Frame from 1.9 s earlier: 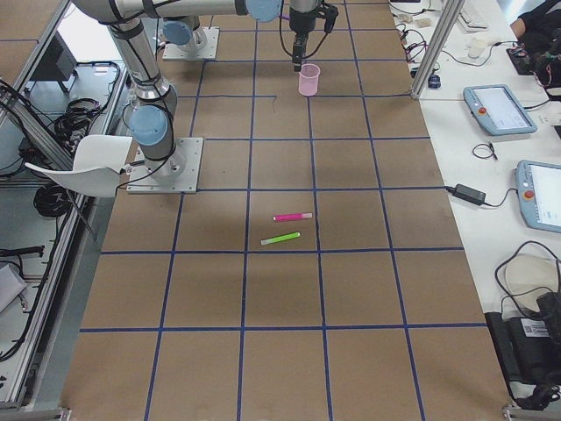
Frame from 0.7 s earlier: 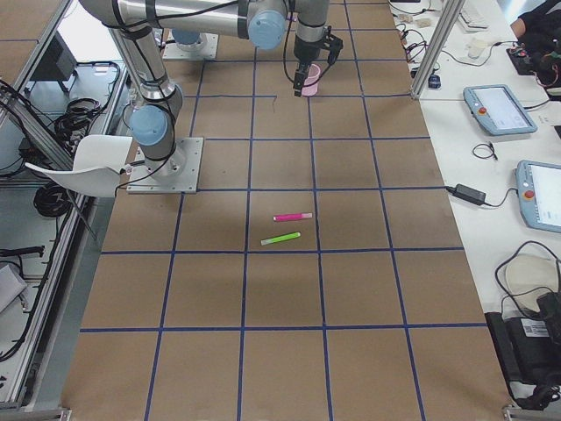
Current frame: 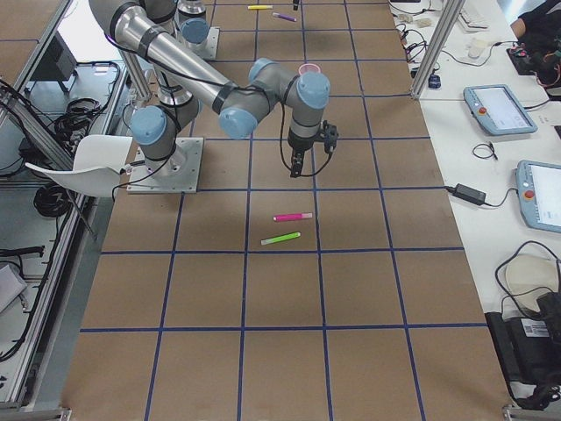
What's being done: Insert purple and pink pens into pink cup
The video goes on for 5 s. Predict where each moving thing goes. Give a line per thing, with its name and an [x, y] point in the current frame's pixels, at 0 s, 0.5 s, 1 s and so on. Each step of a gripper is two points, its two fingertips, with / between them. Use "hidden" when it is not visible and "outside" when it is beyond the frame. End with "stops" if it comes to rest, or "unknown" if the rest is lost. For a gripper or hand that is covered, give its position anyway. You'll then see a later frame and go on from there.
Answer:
pink pen: [293, 217] [293, 217] [293, 217] [293, 217] [293, 217] [295, 216] [321, 163] [327, 103] [325, 77] [321, 58] [318, 47]
robot's left gripper: [298, 2]/[295, 11] [300, 11]/[296, 20] [298, 14]/[292, 23] [296, 16]/[291, 24] [296, 18]/[292, 24] [295, 21]/[293, 23] [297, 18]/[296, 20] [300, 14]/[298, 16] stops
robot's right gripper: [295, 154]/[293, 177] [291, 186]/[291, 209] [289, 200]/[288, 222] [286, 205]/[285, 224] [284, 213]/[283, 221] [286, 215]/[286, 219] [313, 162]/[311, 165] [321, 93]/[318, 97] [318, 48]/[315, 51] [316, 36]/[312, 38] [320, 40]/[316, 42]

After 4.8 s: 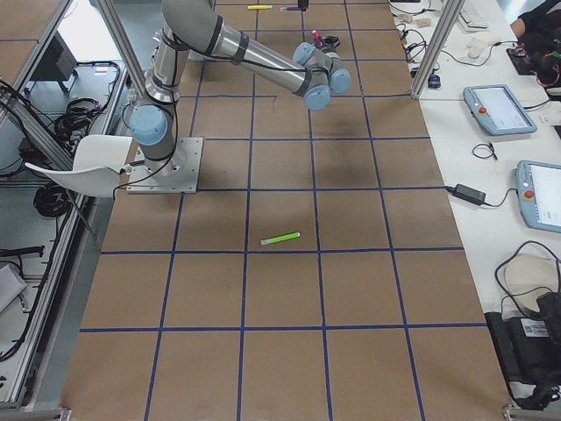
pink pen: [319, 46] [317, 51] [314, 55] [309, 52] [307, 51] [305, 51] [304, 51] hidden hidden hidden hidden
robot's left gripper: [305, 11]/[304, 14] [303, 13]/[302, 15] [303, 12]/[302, 14] [303, 11]/[301, 14] [303, 11]/[301, 13] [303, 12]/[301, 14] [303, 12]/[301, 14] [303, 12]/[302, 14] [311, 12]/[310, 14] [318, 28]/[316, 31] [330, 37]/[328, 39]
robot's right gripper: [319, 38]/[315, 40] [320, 44]/[317, 46] [315, 48]/[311, 49] [309, 45]/[306, 46] [307, 44]/[304, 45] [306, 42]/[302, 44] [304, 43]/[300, 44] [316, 40]/[297, 46] [338, 45]/[316, 52] [346, 64]/[323, 75] [339, 80]/[318, 92]

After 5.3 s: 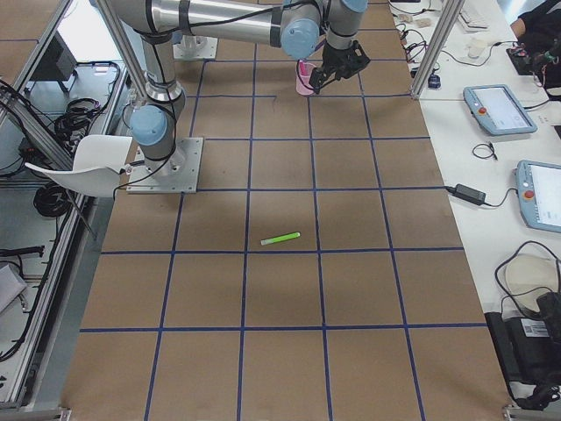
robot's left gripper: [334, 37]/[332, 39] [334, 39]/[332, 42] [332, 41]/[331, 44] [331, 44]/[329, 47] [329, 47]/[328, 50] [329, 49]/[327, 52] [329, 49]/[326, 54] [330, 46]/[328, 52] [330, 28]/[327, 38] outside/[315, 10] outside
robot's right gripper: [336, 80]/[317, 92] [334, 75]/[319, 89] [323, 67]/[314, 81] [306, 72]/[300, 87] [303, 75]/[298, 91] [303, 72]/[298, 88] [303, 70]/[297, 86] [303, 69]/[297, 86] [301, 68]/[295, 85] [294, 61]/[290, 80] [295, 63]/[292, 81]

